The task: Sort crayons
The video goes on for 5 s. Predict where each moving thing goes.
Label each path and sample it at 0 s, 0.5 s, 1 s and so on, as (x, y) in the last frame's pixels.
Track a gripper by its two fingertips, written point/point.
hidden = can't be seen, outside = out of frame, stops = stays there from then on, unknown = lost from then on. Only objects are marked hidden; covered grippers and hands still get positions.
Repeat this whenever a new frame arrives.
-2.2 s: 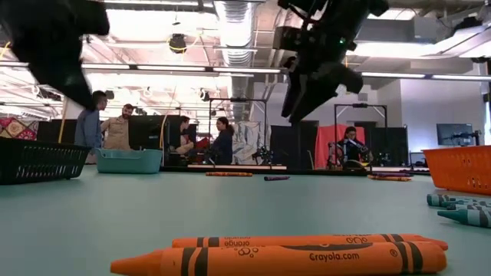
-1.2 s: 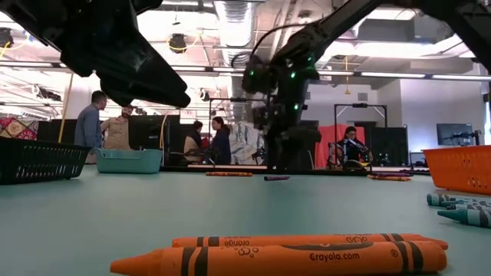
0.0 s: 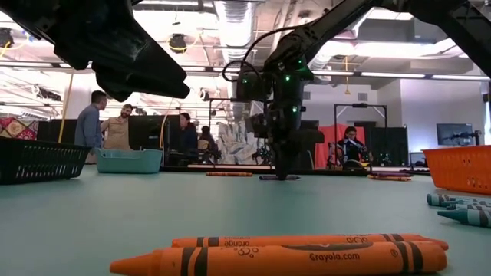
purple crayon: (280, 177) (255, 102) (240, 57) hidden hidden hidden hidden hidden hidden (23, 119) hidden
robot's left gripper: (189, 88)/(185, 76) (186, 70)/(186, 66) (188, 3)/outside outside outside outside outside (154, 11)/(154, 11) (69, 99)/(69, 99) (45, 129)/(46, 129) (53, 123)/(55, 124)
robot's right gripper: (278, 177)/(278, 177) (257, 120)/(257, 120) (226, 1)/(226, 1) outside outside outside outside (278, 35)/(268, 36) (298, 60)/(285, 58) (302, 55)/(287, 54) (311, 46)/(293, 45)

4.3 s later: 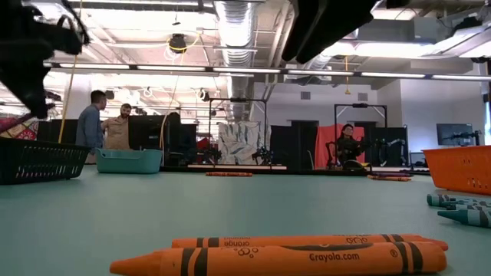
robot's left gripper: (45, 117)/(45, 117) (47, 131)/(49, 132) (71, 88)/(71, 81) outside outside outside outside outside outside outside outside
robot's right gripper: (299, 59)/(285, 57) (309, 49)/(291, 48) (312, 46)/(294, 45) (313, 47)/(294, 46) (310, 45)/(292, 44) (310, 44)/(292, 43) (315, 40)/(295, 40) stops

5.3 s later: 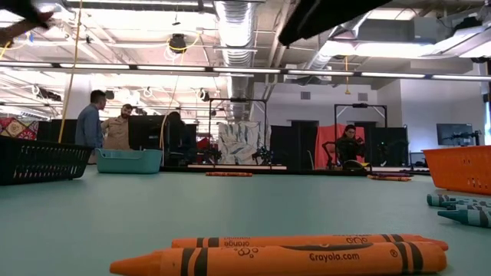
orange crayon: (20, 28) (166, 12) hidden hidden hidden (405, 77) (457, 107) hidden hidden hidden hidden
robot's left gripper: (41, 21)/(41, 21) outside outside outside outside (230, 29)/(224, 15) (208, 66)/(196, 62) (197, 83)/(182, 81) (190, 83)/(171, 78) stops
robot's right gripper: (302, 32)/(282, 39) (271, 15)/(257, 33) outside outside (260, 4)/(260, 4) (414, 96)/(414, 96) outside outside outside (473, 80)/(470, 92) outside

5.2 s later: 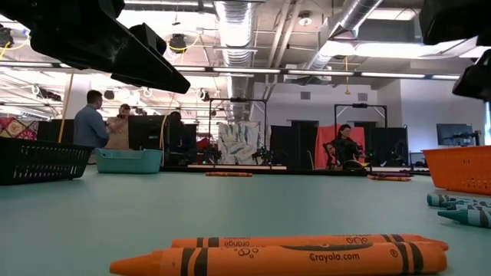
teal crayon: (465, 201) (465, 201) (465, 200) (463, 200) (452, 182) (440, 164) (377, 92) (302, 6) hidden hidden hidden
robot's left gripper: (188, 83)/(170, 75) (190, 80)/(173, 72) (191, 78)/(174, 69) (191, 78)/(174, 69) (192, 76)/(175, 67) (196, 71)/(180, 62) (208, 35)/(201, 29) outside outside outside outside
robot's right gripper: outside outside outside outside outside/(484, 209) (454, 177)/(454, 177) (344, 65)/(344, 65) outside outside outside outside

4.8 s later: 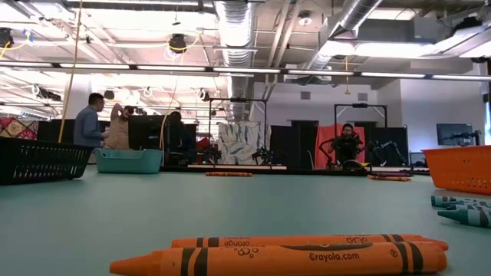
teal crayon: hidden hidden hidden hidden (215, 88) (178, 110) (141, 132) (127, 144) (127, 149) hidden hidden
robot's left gripper: outside outside outside outside (230, 72)/(230, 72) (180, 123)/(180, 123) (154, 125)/(154, 126) (141, 142)/(141, 143) (140, 150)/(140, 151) (138, 149)/(137, 150) (148, 131)/(148, 136)
robot's right gripper: outside outside outside outside (254, 56)/(261, 50) (268, 79)/(273, 70) (266, 75)/(272, 68) (265, 68)/(274, 63) (266, 68)/(275, 63) stops

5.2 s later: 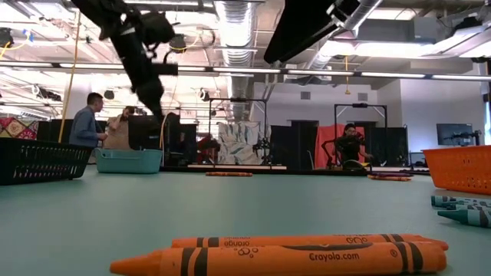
robot's left gripper: (162, 117)/(163, 120) (190, 82)/(186, 80) (169, 96)/(154, 97) (121, 122)/(94, 126) (84, 152)/(50, 159) (76, 151)/(39, 159) (82, 149)/(47, 157) (93, 140)/(61, 146) (108, 118)/(80, 118) (124, 96)/(101, 94) (124, 93)/(102, 90)
robot's right gripper: (268, 59)/(279, 58) (260, 46)/(277, 54) (251, 49)/(275, 62) (230, 50)/(254, 65) (212, 33)/(236, 54) (204, 38)/(229, 61) (200, 34)/(226, 59) (267, 67)/(284, 86) (458, 119)/(450, 118) outside outside

